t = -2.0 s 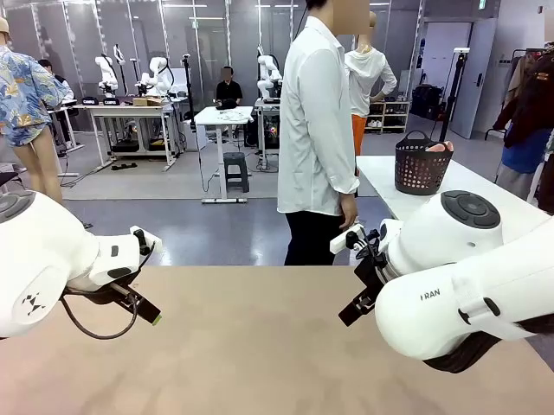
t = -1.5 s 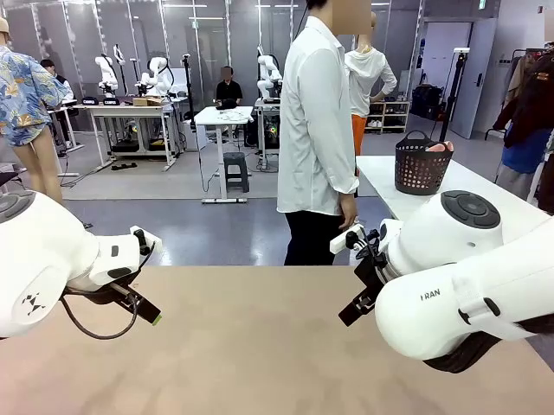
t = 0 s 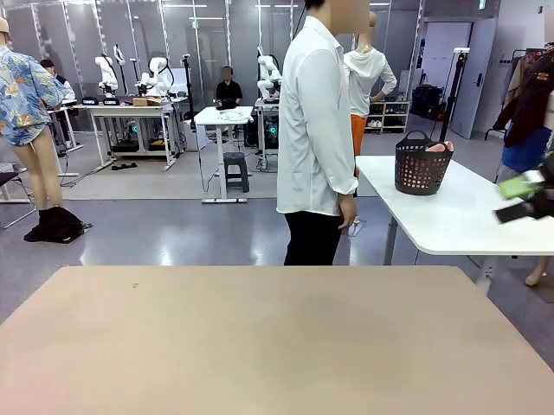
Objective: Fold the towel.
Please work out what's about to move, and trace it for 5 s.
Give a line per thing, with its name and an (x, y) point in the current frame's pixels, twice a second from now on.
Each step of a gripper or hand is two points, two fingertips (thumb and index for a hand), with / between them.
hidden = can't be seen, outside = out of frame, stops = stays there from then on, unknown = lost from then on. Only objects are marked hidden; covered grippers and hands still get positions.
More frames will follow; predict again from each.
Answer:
hand on the left: (354, 219)/(341, 228) (354, 219)/(341, 228) (354, 219)/(341, 228) (354, 219)/(341, 228) (353, 219)/(340, 228) (352, 219)/(340, 228) (352, 219)/(339, 228) (352, 219)/(340, 228) (354, 219)/(340, 228) (359, 213)/(347, 223) (380, 185)/(377, 197)
robot's right gripper: (491, 221)/(494, 197) outside outside outside stops

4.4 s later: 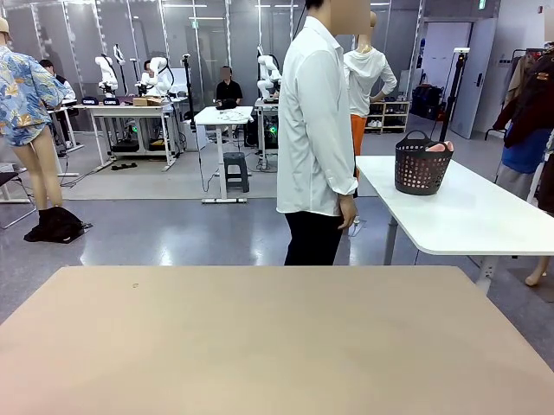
black perforated basket: (422, 167) (422, 167) (422, 167) (414, 170) (372, 186) (329, 202) (308, 221) (372, 253) (398, 266) (402, 268) (404, 268)
pink towel: (424, 168) (424, 168) (424, 168) (416, 171) (373, 186) (331, 201) (309, 221) (372, 258) (397, 272) (352, 201) (277, 233)
hand on the left: (355, 219)/(341, 228) (376, 191)/(371, 202) (398, 163)/(402, 176) (404, 143)/(415, 158) (352, 155)/(358, 171) (300, 167)/(302, 184) (275, 185)/(275, 202) (360, 227)/(364, 240) (400, 247)/(403, 260) (324, 173)/(321, 192) (253, 192)/(239, 212)
hand on the right: outside outside outside (397, 132)/(401, 139) (365, 145)/(370, 154) (334, 159)/(340, 168) (323, 176)/(329, 185) (398, 201)/(396, 216) (432, 214)/(428, 230) (442, 217)/(439, 232) (444, 216)/(452, 226)

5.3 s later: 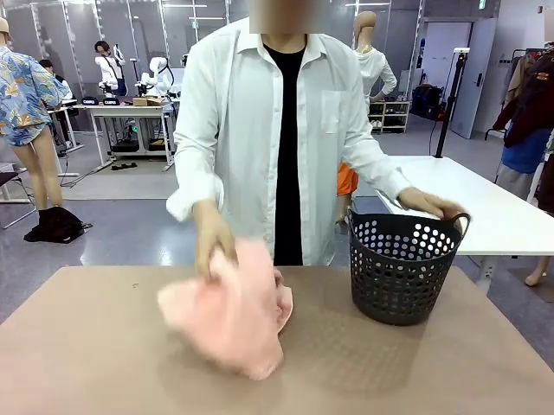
pink towel: (232, 311) (236, 314) (245, 296) (261, 258) (270, 241) (264, 228) (276, 237) (235, 266) (228, 259) (229, 260) (237, 256)
hand on the left: (235, 261)/(214, 280) (256, 251)/(244, 267) (272, 220)/(266, 231) (281, 166)/(275, 176) (285, 134)/(278, 146) (282, 116)/(278, 123) (229, 202)/(227, 216) (131, 214)/(129, 221) (113, 198)/(115, 206) (113, 197)/(115, 204) (124, 191)/(127, 200)
hand on the right: (441, 214)/(461, 219) (351, 209)/(363, 214) (296, 198)/(299, 206) (293, 169)/(287, 181) (291, 138)/(282, 149) (293, 123)/(285, 140) (333, 133)/(328, 141) (310, 208)/(293, 222) (338, 196)/(323, 209) (348, 195)/(336, 208) (357, 191)/(347, 202)

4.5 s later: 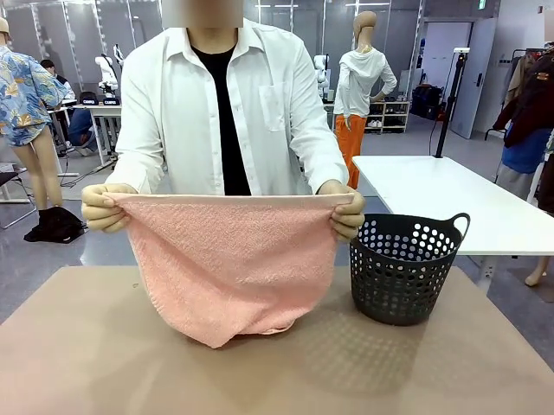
pink towel: (229, 260) (237, 256) (244, 253) (251, 249) (247, 247) (246, 248) (246, 248) (246, 247) stops
hand on the left: (113, 197)/(115, 204) (124, 191)/(127, 200) (134, 185)/(139, 197) (145, 179)/(151, 193) (138, 177)/(145, 192) (134, 179)/(141, 192) (133, 181)/(140, 194) (131, 180)/(137, 192) (128, 180)/(131, 192) (125, 180)/(125, 191) (123, 179)/(122, 189)
hand on the right: (348, 195)/(336, 208) (357, 191)/(347, 202) (366, 186)/(358, 196) (375, 182)/(369, 189) (374, 179)/(367, 187) (374, 178)/(367, 187) (375, 178)/(368, 187) (375, 176)/(368, 186) (377, 174)/(370, 183) (379, 172)/(371, 181) (379, 167)/(371, 176)
robot's left gripper: outside outside outside outside outside outside outside (74, 157)/(78, 114) (119, 159)/(125, 115) (132, 172)/(145, 131) (137, 183)/(151, 145)
robot's right gripper: outside outside outside outside (509, 108)/(523, 146) (495, 119)/(509, 156) (483, 113)/(502, 153) (411, 114)/(433, 151) (381, 117)/(399, 154) (364, 128)/(380, 164) (350, 136)/(365, 170)

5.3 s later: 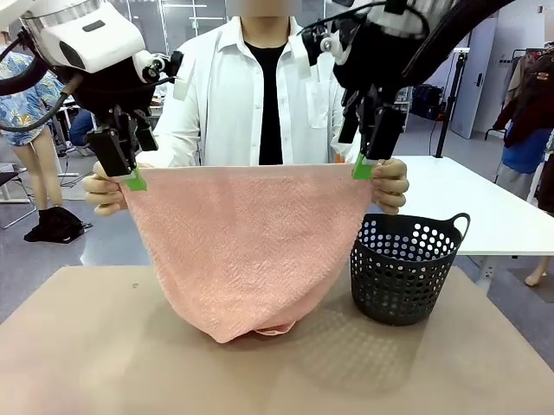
hand on the left: (122, 177)/(120, 188) (121, 177)/(119, 188) (120, 176)/(118, 188) (120, 178)/(120, 190) (128, 199)/(128, 213) (135, 221)/(135, 236) (141, 238)/(141, 254) outside outside outside outside
hand on the right: (378, 163)/(370, 172) (379, 165)/(371, 174) (380, 165)/(371, 175) (381, 165)/(372, 174) (360, 163)/(360, 172) (339, 161)/(348, 170) (322, 159)/(338, 169) outside outside outside outside
robot's left gripper: (141, 188)/(154, 151) (142, 202)/(155, 167) (148, 205)/(153, 193) (149, 203)/(151, 199) stops
robot's right gripper: (345, 146)/(357, 178) (332, 172)/(341, 203) (331, 196)/(337, 216) (340, 203)/(342, 213) (340, 209)/(341, 210) stops

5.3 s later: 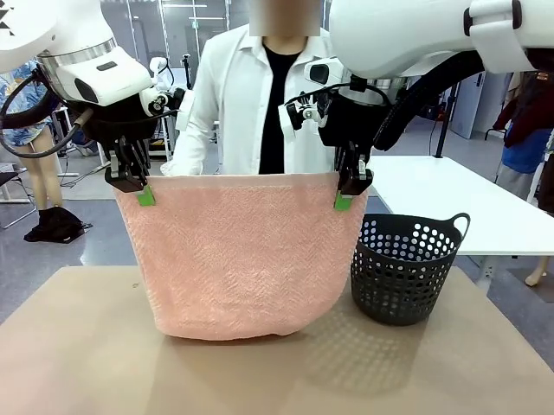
pink towel: (241, 252) (242, 249) (246, 238) (249, 236) (250, 257) (250, 264) (250, 264) (251, 264) (251, 259) (251, 252) (251, 247)
hand on the left: outside (170, 182)/(164, 195) (175, 156)/(168, 168) (170, 140)/(162, 151) (137, 160)/(135, 173) (127, 179)/(132, 196) (126, 180)/(132, 195) (129, 179)/(134, 194) (135, 175)/(138, 188) (125, 158)/(137, 173) (127, 156)/(132, 169)
hand on the right: outside (311, 182)/(316, 193) (330, 156)/(329, 168) (351, 141)/(347, 152) (371, 161)/(367, 172) (368, 172)/(366, 189) (367, 172)/(364, 189) (369, 173)/(364, 190) (369, 166)/(364, 180) (376, 161)/(358, 169) (371, 152)/(361, 162)
robot's left gripper: (150, 204)/(151, 203) (150, 204)/(151, 203) (150, 204)/(151, 203) (150, 204)/(151, 203) (150, 204)/(151, 203) (151, 204)/(151, 203) (151, 204)/(151, 203) (143, 214)/(155, 182) (141, 195)/(152, 162) (136, 163)/(147, 123) (148, 180)/(158, 145)
robot's right gripper: (340, 208)/(340, 209) (340, 208)/(340, 209) (340, 208)/(340, 209) (340, 208)/(340, 209) (340, 208)/(340, 209) (340, 208)/(340, 209) (340, 208)/(340, 209) (338, 194)/(344, 217) (342, 165)/(349, 194) (342, 129)/(350, 164) (330, 144)/(337, 176)

